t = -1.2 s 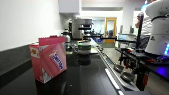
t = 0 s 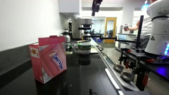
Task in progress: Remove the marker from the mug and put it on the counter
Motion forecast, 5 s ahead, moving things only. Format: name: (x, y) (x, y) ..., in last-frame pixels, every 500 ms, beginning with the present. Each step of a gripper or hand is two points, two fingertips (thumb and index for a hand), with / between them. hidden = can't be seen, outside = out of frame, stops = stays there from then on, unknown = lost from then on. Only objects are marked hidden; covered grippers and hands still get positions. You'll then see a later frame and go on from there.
green and white marker: (84, 47) (84, 47) (84, 47) (84, 47) (84, 47) (84, 47) (84, 46) (84, 41) (87, 31) (87, 32) (89, 49)
person's hand: (126, 27)/(124, 28) (125, 31)/(123, 33) (124, 33)/(123, 35) (124, 35)/(123, 36) (124, 36)/(123, 38) (125, 37)/(123, 39) (125, 35)/(123, 37) (126, 30)/(123, 31) (126, 28)/(124, 30) (127, 33)/(124, 35) (131, 37)/(129, 38)
gripper: (93, 16)/(96, 13) (85, 29)/(86, 29) (85, 36)/(84, 37) (86, 41)/(85, 42) (85, 43)/(84, 44) (84, 45)/(83, 47) (83, 47)/(83, 47) (82, 41)/(82, 42) (85, 31)/(86, 31) (86, 30)/(86, 30) (86, 49)/(85, 50)

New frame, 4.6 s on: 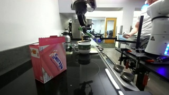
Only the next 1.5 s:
green and white marker: (87, 33) (89, 53) (90, 59) (91, 64)
person's hand: (126, 35)/(124, 36) (132, 37)/(130, 39) (132, 33)/(130, 34) (132, 28)/(130, 29)
gripper: (85, 33)/(85, 33) (87, 53)/(87, 54) (90, 62)/(90, 63) (81, 56)/(79, 58)

